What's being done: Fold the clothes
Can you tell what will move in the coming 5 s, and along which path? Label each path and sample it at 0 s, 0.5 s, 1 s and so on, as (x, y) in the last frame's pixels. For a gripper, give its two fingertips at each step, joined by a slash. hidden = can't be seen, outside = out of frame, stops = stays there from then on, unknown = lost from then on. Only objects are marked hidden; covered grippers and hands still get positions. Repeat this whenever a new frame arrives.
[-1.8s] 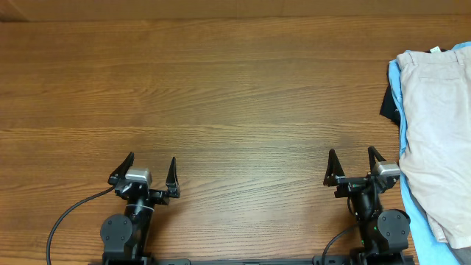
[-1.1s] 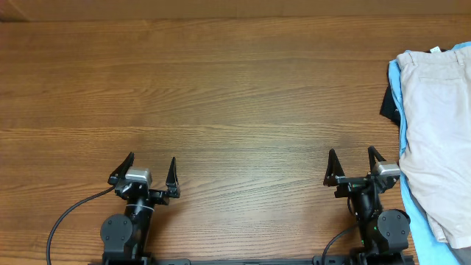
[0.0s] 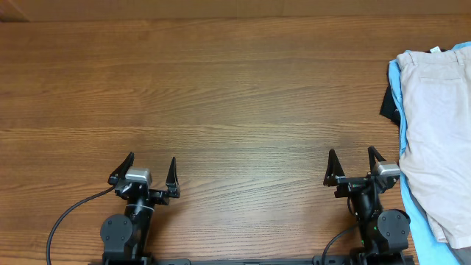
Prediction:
robot's right gripper: (332, 151)/(369, 149) (332, 151)/(369, 149) (332, 151)/(369, 149) (332, 151)/(369, 149) (332, 151)/(369, 149) (330, 152)/(366, 149) (334, 151)/(367, 143) (384, 172)/(425, 154) (388, 74)/(440, 84) (413, 11)/(463, 25) (425, 37)/(455, 43)

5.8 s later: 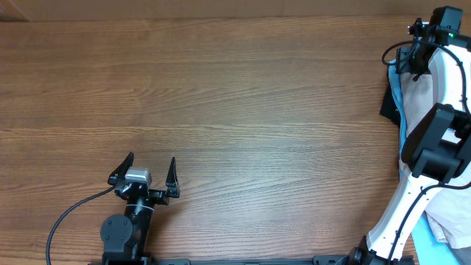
beige shorts: (444, 145) (444, 145) (445, 145) (447, 140) (355, 130) (288, 138) (262, 145) (258, 144) (258, 144) (257, 143) (254, 140)
robot's right gripper: (400, 66)/(422, 66) (399, 78)/(417, 79) (411, 75)/(412, 75) (422, 57)/(423, 57) (312, 44)/(313, 44) (193, 112)/(195, 112) (169, 132)/(189, 125) (252, 122)/(287, 124) (304, 155)/(304, 155) (301, 172)/(307, 174) (294, 151)/(294, 151)

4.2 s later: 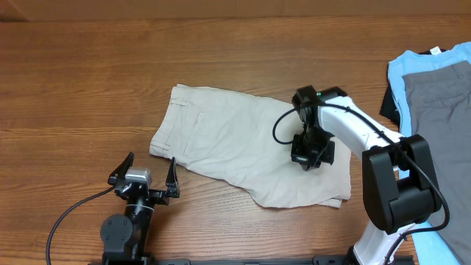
robot's left gripper: (133, 155)/(172, 158) (133, 155)/(172, 158) (133, 155)/(172, 158) (133, 155)/(172, 158) (133, 155)/(172, 158) (133, 155)/(172, 158) (133, 155)/(172, 158) (133, 155)/(172, 158) (135, 146)/(177, 159) (127, 95)/(172, 98) (166, 86)/(201, 80)
robot's right gripper: (306, 169)/(306, 169) (300, 168)/(300, 168) (293, 150)/(296, 151) (314, 160)/(329, 167) (324, 168)/(344, 179) (323, 134)/(356, 148) (323, 121)/(355, 136) (321, 97)/(352, 111) stops

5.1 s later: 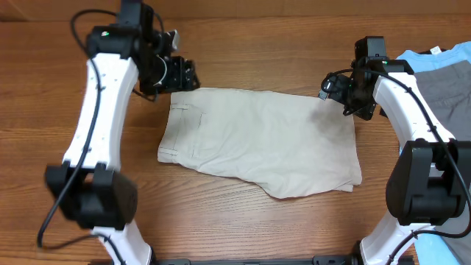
beige shorts: (263, 140) (263, 140) (260, 137) (258, 134) stops
robot's left gripper: (176, 91)/(197, 87) (201, 123)/(201, 123) (195, 119)/(195, 119) (196, 115)/(196, 115) (191, 91)/(191, 91) (189, 105)/(189, 105) (188, 122)/(191, 122) (189, 136)/(192, 135) (191, 140)/(191, 140) (194, 127)/(194, 127) (192, 128)/(196, 127)
robot's right gripper: (321, 96)/(352, 111) (321, 96)/(351, 111) (321, 96)/(352, 111) (321, 96)/(351, 111) (321, 97)/(350, 111) (325, 128)/(325, 128) (322, 136)/(322, 136) (326, 131)/(326, 131) (326, 128)/(326, 128) (334, 135)/(334, 136) (325, 169)/(325, 169)

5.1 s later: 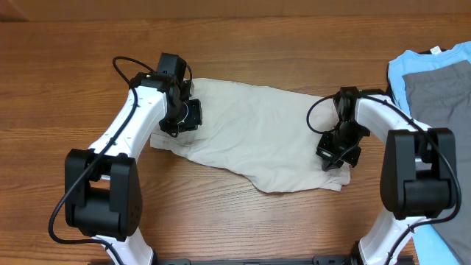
robot's left gripper: (192, 127)/(196, 127) (192, 125)/(196, 124) (192, 112)/(194, 111) (202, 110)/(203, 110) (196, 86)/(197, 86) (164, 70)/(203, 67) stops
robot's right gripper: (324, 169)/(324, 169) (321, 148)/(321, 148) (329, 149)/(329, 149) (332, 148)/(335, 150) (344, 116)/(344, 116) (330, 82)/(365, 92) (335, 78)/(357, 77) (331, 81)/(348, 78) (333, 83)/(350, 81) (328, 85)/(344, 81) (325, 85)/(343, 80)

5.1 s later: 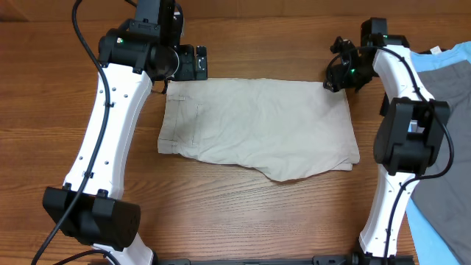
robot's right gripper: (325, 87)/(342, 82) (329, 88)/(337, 86) (328, 85)/(336, 84) (328, 87)/(335, 86) (331, 89)/(331, 89) (325, 98)/(326, 98) (317, 114)/(317, 114) (317, 122)/(317, 122) (315, 132)/(315, 132) (317, 146)/(317, 146) (317, 146)/(317, 146)

